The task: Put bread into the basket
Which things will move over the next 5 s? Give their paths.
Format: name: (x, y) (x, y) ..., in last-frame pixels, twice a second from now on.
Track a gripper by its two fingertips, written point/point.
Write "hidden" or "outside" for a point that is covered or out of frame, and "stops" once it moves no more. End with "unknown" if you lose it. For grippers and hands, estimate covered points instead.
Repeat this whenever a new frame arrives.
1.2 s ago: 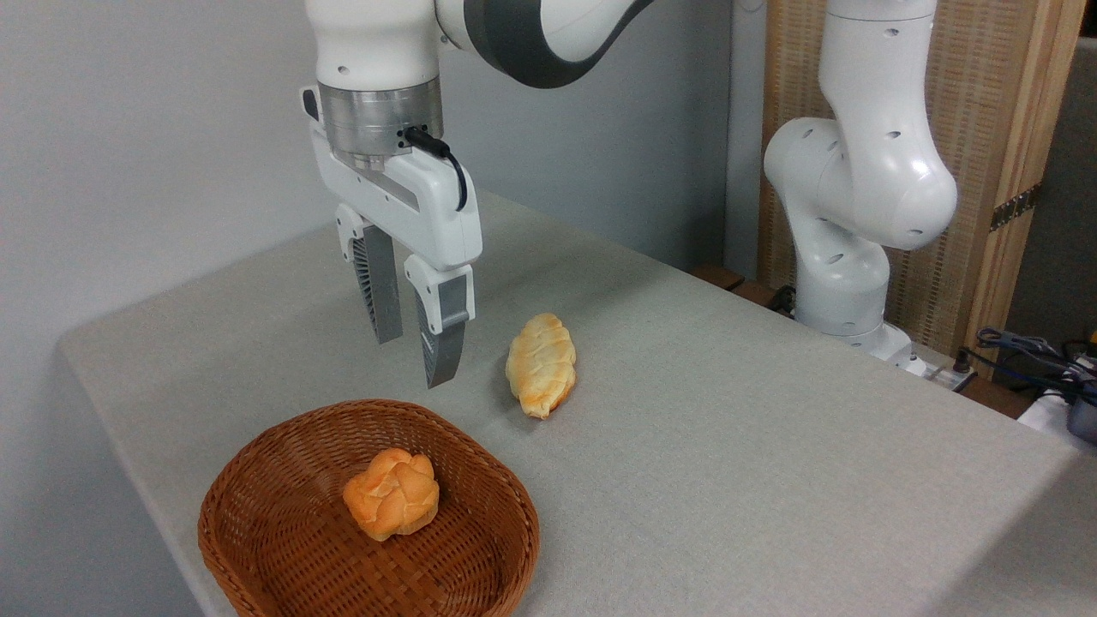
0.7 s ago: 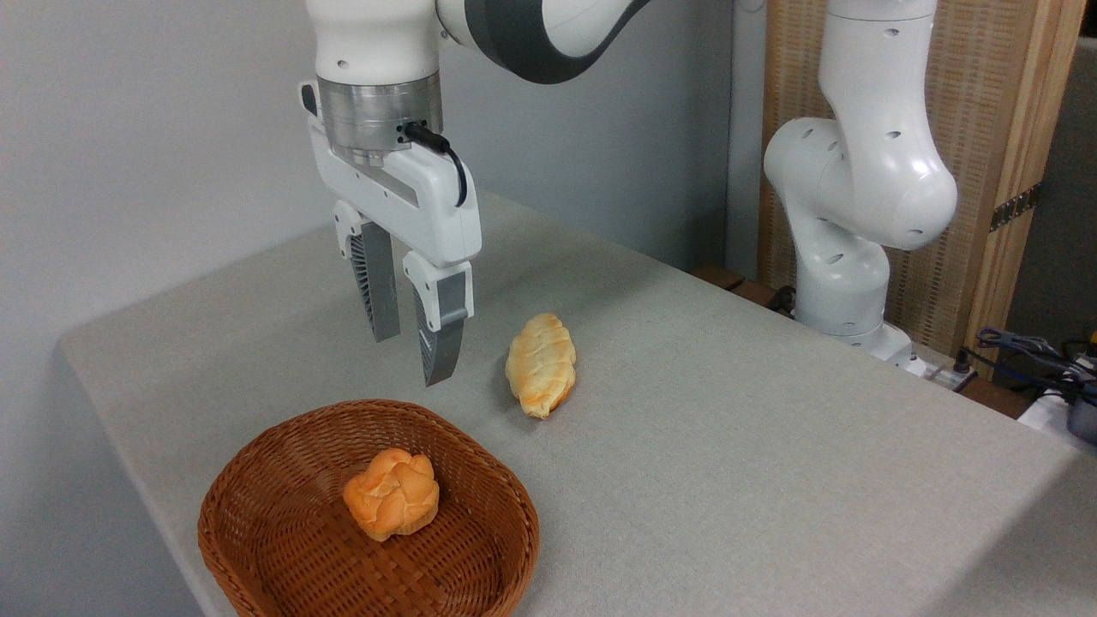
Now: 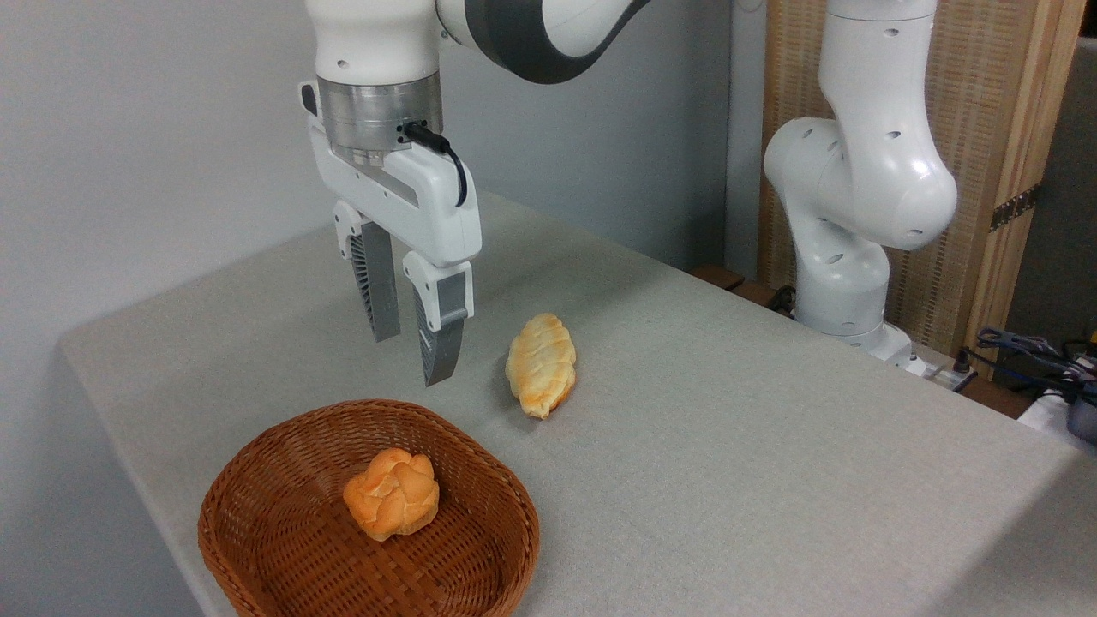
long pale yellow bread: (542, 363) (542, 363) (542, 363) (542, 363) (539, 366) (532, 371) (526, 368) (519, 363) (517, 358) (514, 353) (493, 342)
robot gripper: (387, 338)/(439, 381) (387, 337)/(438, 380) (415, 332)/(466, 373) (489, 333)/(534, 367) (523, 352)/(561, 380) (522, 365)/(554, 390) (516, 367)/(542, 388) (512, 365)/(530, 380) (507, 362)/(524, 374) (502, 357)/(517, 368) (478, 343)/(493, 355)

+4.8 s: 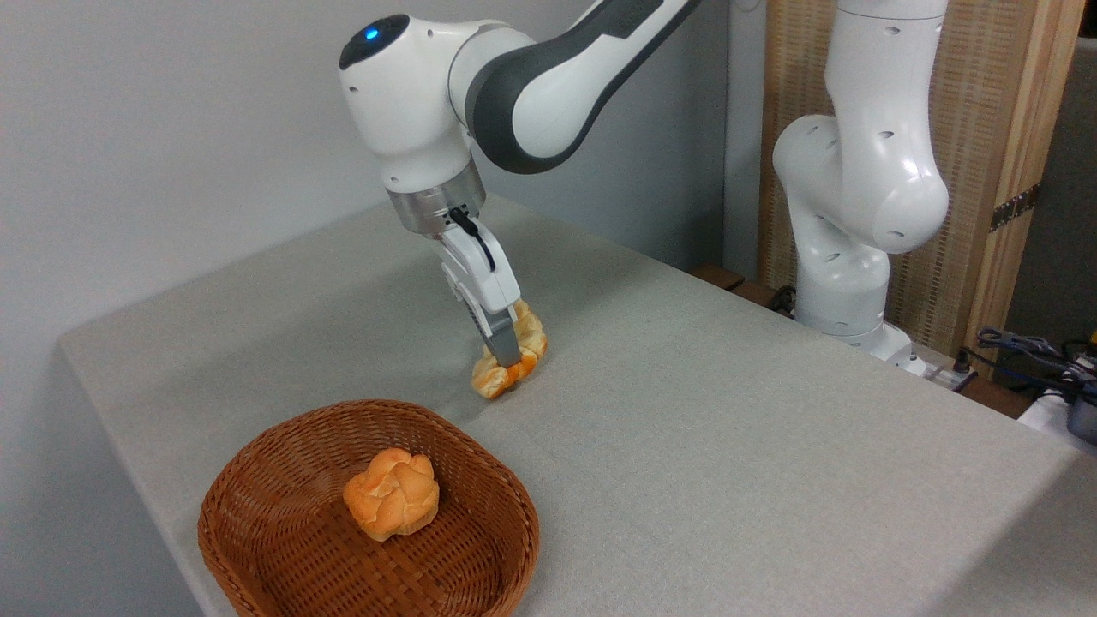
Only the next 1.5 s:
long pale yellow bread: (509, 350) (468, 331) (434, 361) (403, 403)
robot gripper: (495, 351)/(511, 363) (453, 331)/(467, 343) (401, 344)/(416, 357) (347, 364)/(364, 380)

